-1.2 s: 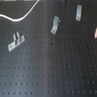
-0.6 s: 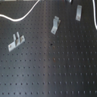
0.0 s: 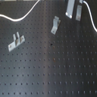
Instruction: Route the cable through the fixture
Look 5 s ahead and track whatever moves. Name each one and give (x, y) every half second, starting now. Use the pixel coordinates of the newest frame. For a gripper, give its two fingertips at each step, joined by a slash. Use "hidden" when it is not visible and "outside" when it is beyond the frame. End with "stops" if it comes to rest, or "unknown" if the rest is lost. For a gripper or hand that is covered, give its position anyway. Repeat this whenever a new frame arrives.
white cable: (37, 2) (43, 2) (71, 0) (67, 0) (66, 1) (66, 1) (66, 2) (65, 2) (64, 3) stops
robot gripper: (81, 3)/(82, 1) (80, 3)/(81, 1) (79, 4)/(80, 2) (74, 4)/(75, 2) (74, 4)/(75, 2) (75, 5)/(75, 3) (74, 6)/(75, 4) (72, 7)/(73, 5) (70, 7)/(71, 5) (70, 8)/(71, 6) (70, 8)/(71, 6)

